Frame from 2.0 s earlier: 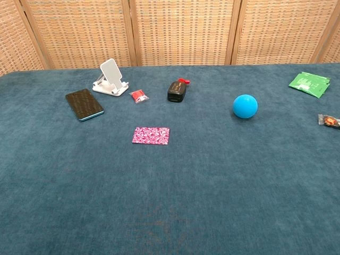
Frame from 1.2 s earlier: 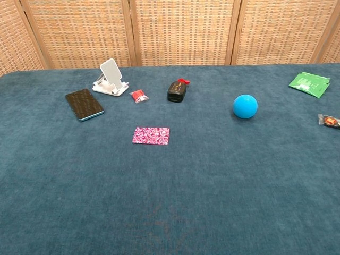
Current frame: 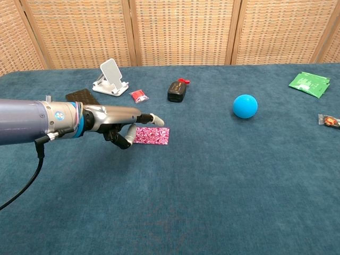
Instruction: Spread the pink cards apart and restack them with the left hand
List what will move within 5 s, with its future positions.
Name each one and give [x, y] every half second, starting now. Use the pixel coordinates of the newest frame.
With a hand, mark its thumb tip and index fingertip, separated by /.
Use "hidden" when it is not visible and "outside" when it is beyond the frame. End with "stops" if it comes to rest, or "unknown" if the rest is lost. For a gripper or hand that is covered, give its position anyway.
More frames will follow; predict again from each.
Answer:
pink patterned card: [151, 135] [151, 135] [149, 144] [142, 163] [138, 169] stops
pink patterned card: hidden hidden [150, 137] [150, 137] [150, 137] [149, 136] [117, 135] [99, 135] stops
five-fingered robot hand: [133, 125]/[163, 124] [140, 138]/[168, 137] [134, 150]/[165, 150] [123, 161]/[161, 161] [126, 151]/[163, 150] [137, 140]/[167, 139] [106, 137]/[136, 136] [93, 116]/[120, 102] [129, 135]/[144, 112] [143, 143]/[155, 122] [146, 145]/[156, 125]

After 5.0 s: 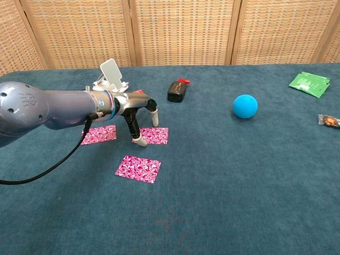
pink patterned card: [150, 135] [150, 135] [149, 135] [148, 130] [149, 135] [140, 156] [144, 168] [141, 169] stops
five-fingered robot hand: [146, 145]/[156, 125] [146, 146]/[155, 127] [145, 144]/[154, 127] [144, 137]/[152, 122] [143, 141]/[153, 126] [132, 162]/[146, 145] [137, 175]/[151, 157] [133, 176]/[148, 158] [134, 177]/[147, 158] [132, 177]/[146, 158] [131, 177]/[150, 155]

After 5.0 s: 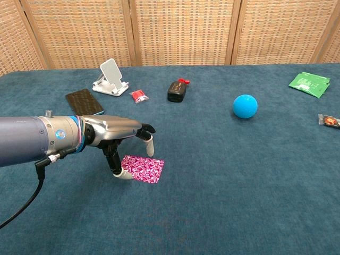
pink patterned card: hidden [99, 135] [99, 135] [99, 135] [99, 135] [99, 135] [99, 135] [99, 134] [101, 130] [121, 129] [142, 153]
five-fingered robot hand: [131, 177]/[150, 155] [109, 135]/[120, 114] [87, 140]/[93, 118] [93, 146]/[98, 124] [95, 146]/[99, 126] [96, 146]/[98, 127] [95, 146]/[98, 127] [96, 144]/[98, 126] [97, 140]/[100, 123] [114, 138]/[120, 121] [132, 161]/[144, 142]

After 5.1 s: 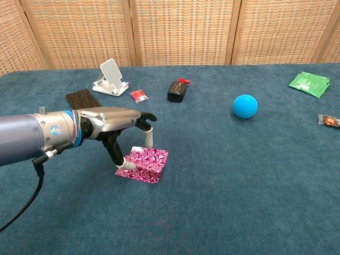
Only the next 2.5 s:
pink patterned card: [146, 159] [141, 166] stops
five-fingered robot hand: [135, 167]/[149, 147] [133, 175]/[146, 155] [131, 178]/[145, 157] [131, 177]/[144, 155] [116, 159]/[134, 122] [98, 135]/[119, 77]

